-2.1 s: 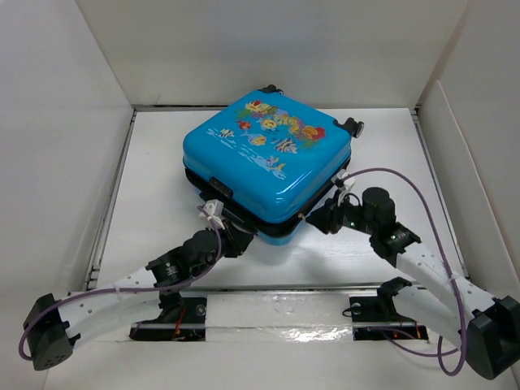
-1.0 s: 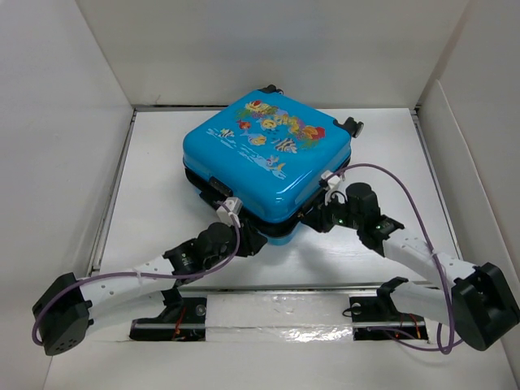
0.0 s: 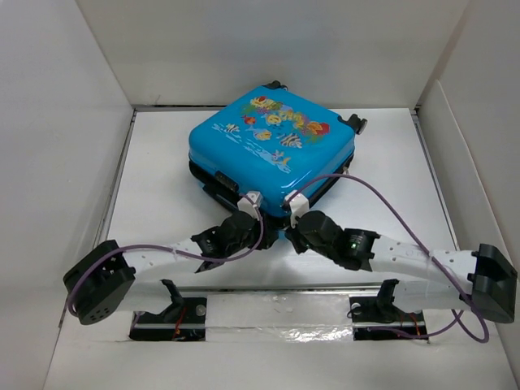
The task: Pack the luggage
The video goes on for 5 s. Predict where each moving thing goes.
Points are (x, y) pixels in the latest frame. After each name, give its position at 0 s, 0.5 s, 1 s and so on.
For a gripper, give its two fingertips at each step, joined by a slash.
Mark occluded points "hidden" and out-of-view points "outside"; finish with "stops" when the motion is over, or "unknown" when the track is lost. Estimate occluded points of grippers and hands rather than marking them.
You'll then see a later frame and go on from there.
blue suitcase with fish print: (272, 158) (271, 160) (269, 168) (271, 170) (282, 161) (285, 158) (286, 157) (289, 155) stops
robot's left gripper: (271, 232)/(277, 233) (214, 193)/(231, 187) (163, 163)/(170, 148) (181, 179)/(183, 175) (202, 186)/(205, 184) (235, 209)/(242, 206) (255, 204)/(262, 202) (271, 204)/(277, 202) (262, 200)/(273, 197) (169, 133)/(184, 116) (190, 149)/(202, 132)
robot's right gripper: (283, 236)/(283, 236) (281, 238)/(281, 238) (284, 251)/(284, 251) (288, 245)/(288, 245) (309, 232)/(309, 232) (320, 222)/(320, 222) (316, 228)/(316, 228) (290, 247)/(290, 247) (257, 254)/(257, 254) (340, 194)/(351, 194) (380, 159)/(402, 169)

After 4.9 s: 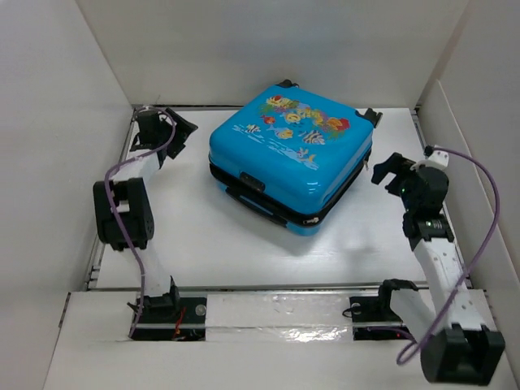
blue suitcase with fish print: (291, 155) (290, 156) (280, 154) (270, 155) (268, 155) (270, 156) (270, 156) (273, 157) (281, 153) (286, 153) (282, 158)
robot's left gripper: (183, 144)/(195, 127) (211, 152)/(221, 136) (204, 187)/(212, 170) (179, 143)/(191, 124) (196, 113)/(210, 97) (218, 100)/(225, 87) (229, 103)/(235, 90) (233, 97)/(236, 85) (233, 77)/(234, 64) (229, 80)/(230, 68) (211, 94)/(214, 77)
robot's right gripper: (377, 166)/(402, 175) (367, 142)/(377, 150) (341, 144)/(342, 156) (334, 148)/(344, 151) (336, 160)/(351, 159) (337, 172)/(354, 169) (341, 176)/(358, 171) (341, 181)/(359, 177) (348, 183)/(367, 181) (366, 181)/(380, 182) (361, 191)/(365, 191)

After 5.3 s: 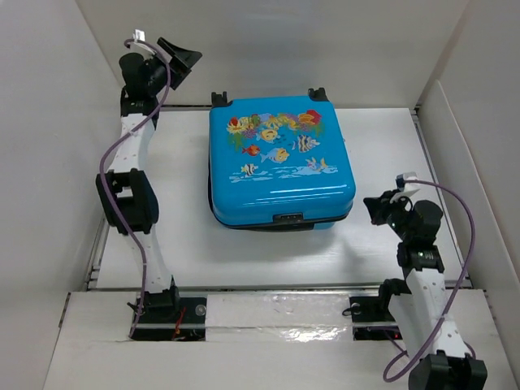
robot's left gripper: (190, 68)/(201, 53) (282, 130)/(284, 130) (299, 231)/(302, 233) (290, 230)/(293, 232) (287, 237)/(290, 239) (289, 233)/(293, 235) (294, 226)/(298, 227) (269, 214)/(273, 215) (269, 219)/(273, 220) (275, 228)/(278, 229) (276, 229)/(279, 229)
robot's right gripper: (363, 198)/(363, 198) (352, 213)/(358, 212) (332, 223)/(345, 219) (339, 219)/(356, 214) (340, 212)/(344, 210) (342, 210)/(342, 210) (313, 236)/(313, 236) (337, 216)/(351, 214) (337, 207)/(352, 201) (344, 199)/(350, 196) (342, 200)/(349, 197)

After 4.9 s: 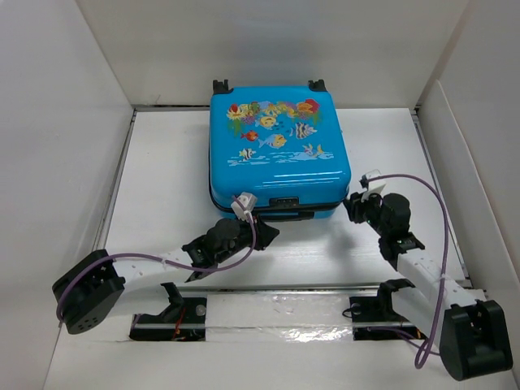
blue suitcase with fish print: (278, 153) (278, 153) (278, 153) (281, 152) (286, 152) (287, 153) (287, 153) (289, 155) (290, 159) (296, 164) (297, 163)
robot's left gripper: (276, 229)/(279, 229) (275, 229)/(278, 230) (285, 219)/(287, 219) (288, 214)/(291, 215) (270, 196)/(275, 196) (183, 171)/(186, 166) (213, 182)/(214, 180) (215, 183)/(216, 182) (220, 194)/(221, 192) (220, 198)/(224, 195) (221, 200)/(227, 196)
robot's right gripper: (343, 200)/(350, 197) (341, 199)/(341, 199) (338, 206)/(338, 206) (311, 224)/(311, 224) (289, 222)/(289, 222) (296, 224)/(296, 224) (275, 220)/(275, 220) (226, 213)/(226, 213) (212, 240)/(225, 224) (336, 162)/(342, 160) (344, 141)/(364, 139)

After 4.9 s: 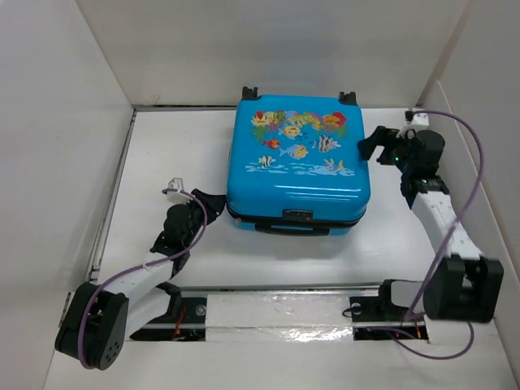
blue suitcase with fish print: (297, 164) (293, 158) (270, 167) (271, 165) (277, 163) stops
robot's left gripper: (219, 200)/(225, 196) (244, 215)/(251, 213) (266, 245)/(275, 246) (262, 232)/(271, 233) (227, 188)/(244, 181) (172, 161)/(182, 138) (187, 165)/(197, 143) (188, 152)/(193, 137) (187, 138)/(193, 123) (188, 149)/(194, 133) (186, 152)/(194, 136)
robot's right gripper: (360, 141)/(384, 142) (321, 119)/(341, 112) (275, 124)/(291, 111) (297, 175)/(297, 175) (291, 253)/(291, 252) (289, 257)/(299, 247) (289, 260)/(300, 249) (283, 264)/(301, 245) (291, 260)/(309, 243) (310, 245)/(317, 241) (306, 233)/(318, 225)

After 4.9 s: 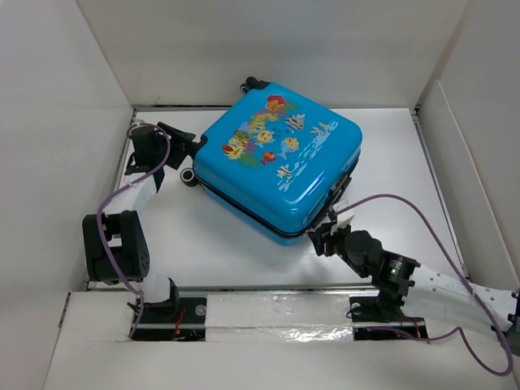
blue suitcase with fish print: (275, 161) (275, 161) (275, 161) (275, 161) (277, 160) (283, 156) (284, 158) (284, 158) (284, 159) (284, 159) (289, 166)
robot's left gripper: (187, 151)/(194, 136) (176, 148)/(190, 128) (203, 140)/(204, 139) (240, 228)/(242, 228) (269, 231)/(271, 231) (282, 227)/(285, 227) (221, 191)/(243, 184) (184, 153)/(201, 134) (193, 144)/(206, 125) (198, 137)/(204, 126) (196, 155)/(201, 144)
robot's right gripper: (309, 231)/(321, 224) (297, 238)/(308, 230) (301, 233)/(302, 232) (302, 233)/(302, 233) (298, 240)/(298, 240) (287, 235)/(287, 235) (281, 239)/(281, 239) (277, 242)/(277, 242) (274, 243)/(274, 243) (273, 244)/(273, 244) (287, 240)/(287, 240)

